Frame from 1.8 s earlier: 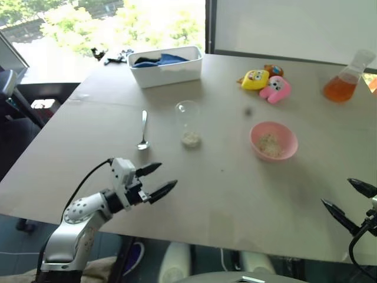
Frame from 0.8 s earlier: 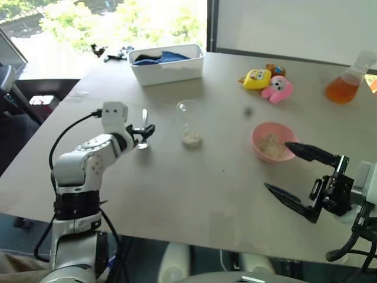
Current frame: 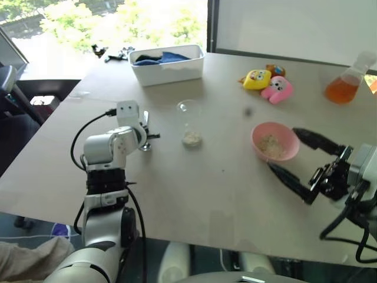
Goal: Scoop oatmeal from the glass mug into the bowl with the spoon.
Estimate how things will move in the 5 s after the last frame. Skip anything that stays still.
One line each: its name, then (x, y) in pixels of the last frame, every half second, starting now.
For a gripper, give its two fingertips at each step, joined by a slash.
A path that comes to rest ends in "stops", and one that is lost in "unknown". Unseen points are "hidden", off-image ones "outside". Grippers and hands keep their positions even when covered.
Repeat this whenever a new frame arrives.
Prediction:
metal spoon: (145, 131) (176, 93) (207, 55) (212, 59) (215, 64) (213, 70) (213, 74) (216, 78) (224, 85) (227, 88) (267, 65)
left gripper: (142, 124)/(147, 125) (173, 89)/(177, 91) (204, 55)/(207, 58) (210, 59)/(213, 62) (215, 64)/(218, 68) (214, 70)/(216, 73) (214, 74)/(217, 77) (218, 78)/(220, 82) (226, 85)/(229, 89) (228, 89)/(230, 93) (200, 68)/(213, 82)
right gripper: (267, 162)/(292, 129) (241, 100)/(254, 81) (216, 37)/(217, 33) (211, 41)/(218, 37) (207, 52)/(219, 47) (228, 45)/(236, 39) (237, 46)/(245, 40) (231, 52)/(241, 44) (222, 59)/(230, 48) (224, 58)/(228, 54) (275, 40)/(276, 34)

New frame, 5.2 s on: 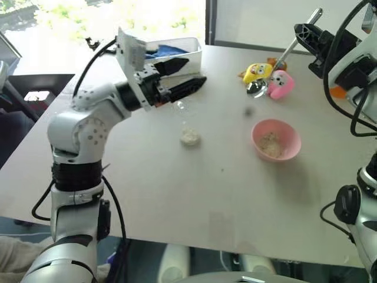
metal spoon: (283, 55) (274, 51) (299, 96) (296, 95) (281, 82) (252, 60) (235, 74) (233, 87) (244, 83) (262, 81) (289, 84)
clear glass mug: (190, 123) (190, 123) (190, 123) (194, 123) (197, 119) (210, 106) (221, 97) (227, 95) (232, 94) (239, 99) (248, 108)
left gripper: (189, 60)/(207, 78) (224, 55)/(250, 77) (146, 98)/(165, 110) (172, 97)/(186, 114) (186, 100)/(190, 106) (196, 88)/(199, 92) (207, 79)/(210, 83) (213, 78)/(216, 81) (216, 77)/(220, 81) (223, 83)/(226, 86) (233, 88)/(236, 91)
right gripper: (296, 33)/(295, 26) (285, 32)/(286, 24) (315, 81)/(318, 74) (311, 79)/(315, 72) (295, 65)/(297, 57) (261, 37)/(265, 31) (234, 54)/(240, 50) (230, 71)/(236, 67) (249, 66)/(253, 61) (272, 65)/(276, 60) (304, 71)/(308, 65)

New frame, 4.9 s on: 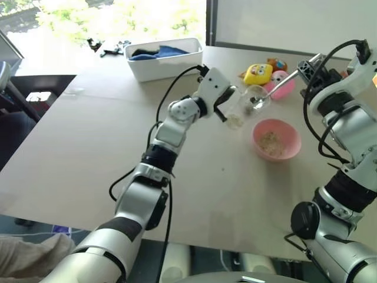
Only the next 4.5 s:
metal spoon: (284, 82) (310, 90) (323, 103) (303, 120) (307, 77) (258, 96) (209, 115) (188, 131) stops
clear glass mug: (247, 106) (249, 118) (246, 119) (242, 116) (232, 113) (217, 123) (202, 132) (185, 136) stops
left gripper: (232, 87)/(234, 90) (238, 94)/(241, 97) (239, 93)/(242, 96) (234, 90)/(237, 93) (225, 91)/(228, 94) (205, 101)/(209, 105) (186, 111)/(189, 115) (169, 120)/(172, 124) (155, 118)/(175, 133) (136, 153)/(156, 163)
right gripper: (298, 69)/(302, 62) (329, 80)/(332, 73) (346, 93)/(349, 87) (307, 103)/(311, 97) (318, 60)/(321, 52) (287, 103)/(299, 88) (256, 146)/(277, 124) (266, 194)/(288, 166) (267, 205)/(287, 173) (332, 196)/(363, 182)

